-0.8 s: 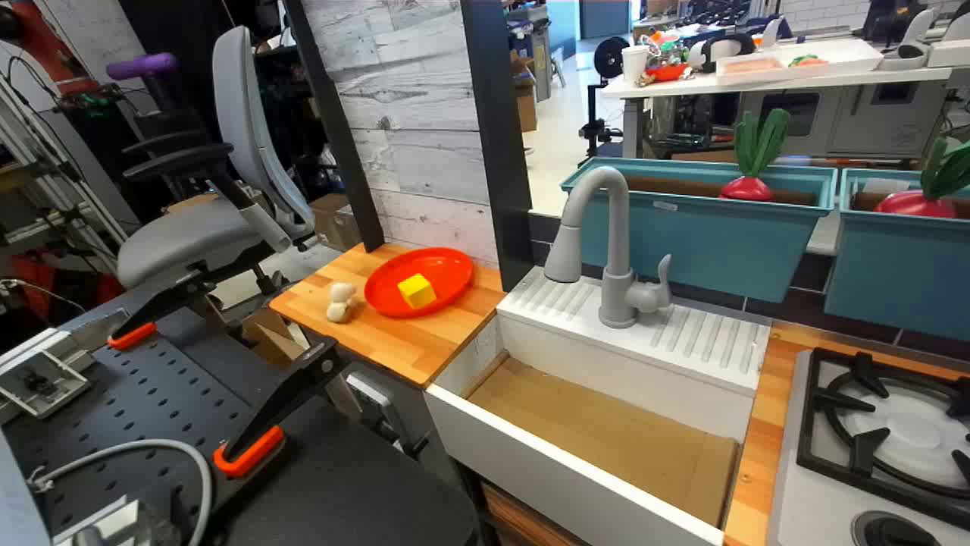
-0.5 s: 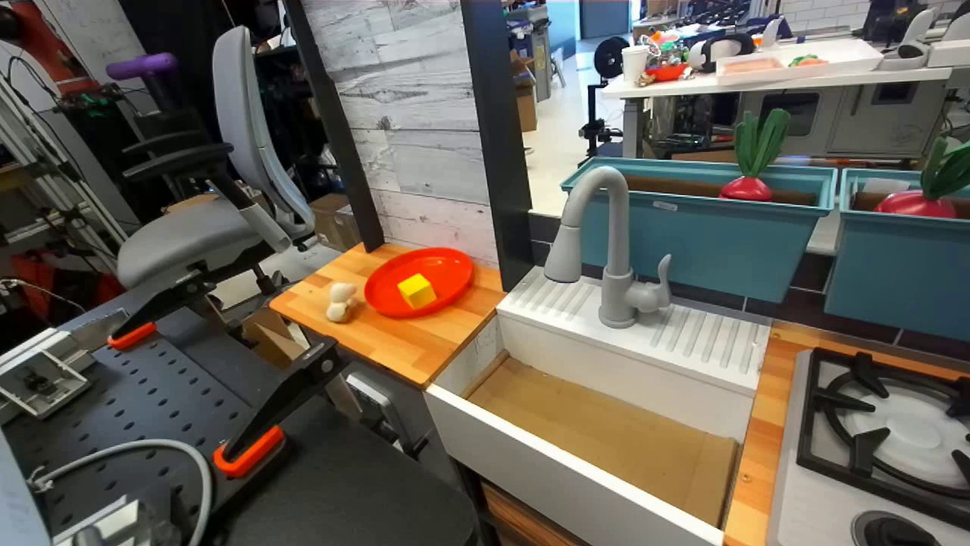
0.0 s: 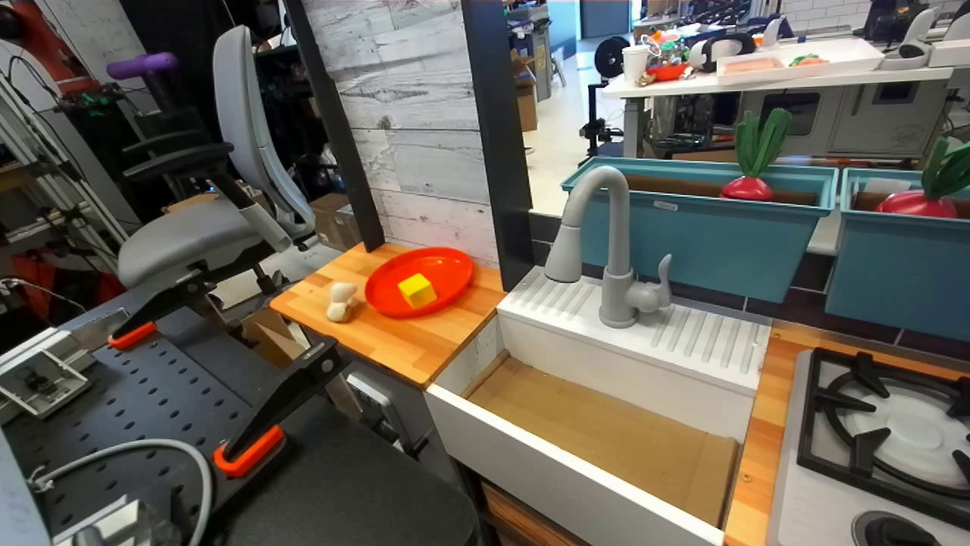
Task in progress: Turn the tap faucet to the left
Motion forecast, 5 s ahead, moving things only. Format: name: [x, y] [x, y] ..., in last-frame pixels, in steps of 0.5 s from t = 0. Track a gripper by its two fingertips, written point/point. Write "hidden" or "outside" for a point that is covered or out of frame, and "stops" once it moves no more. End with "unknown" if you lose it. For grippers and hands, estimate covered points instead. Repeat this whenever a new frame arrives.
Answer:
gripper: outside outside [490, 94]/[428, 95] [595, 187]/[526, 173] [637, 227]/[567, 209] [604, 227]/[557, 213] [587, 226]/[571, 221] [578, 225]/[564, 219] [565, 213]/[557, 204] [562, 208]/[557, 199] [561, 207]/[552, 189]

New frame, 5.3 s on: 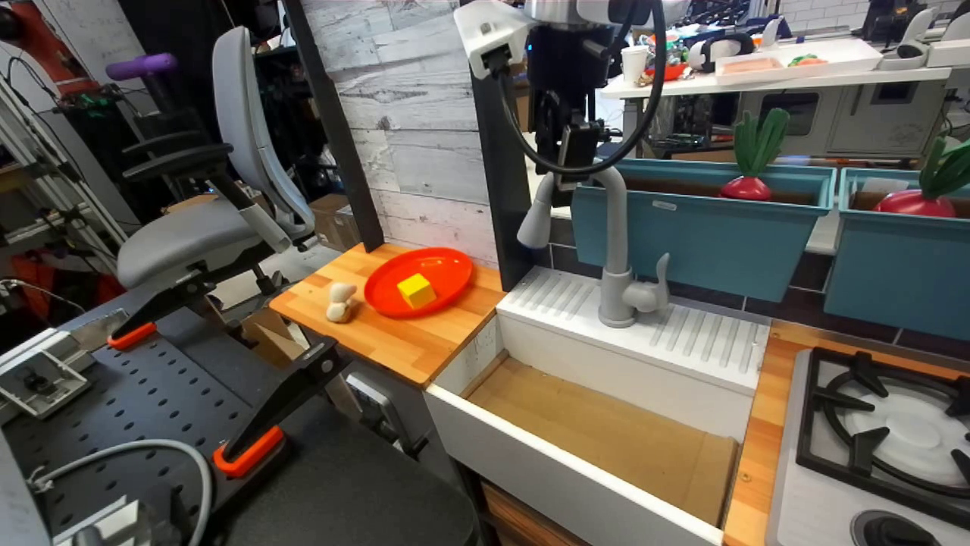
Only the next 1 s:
gripper: [560, 205]/[545, 177] [559, 193]/[540, 157] [536, 144]/[512, 111]

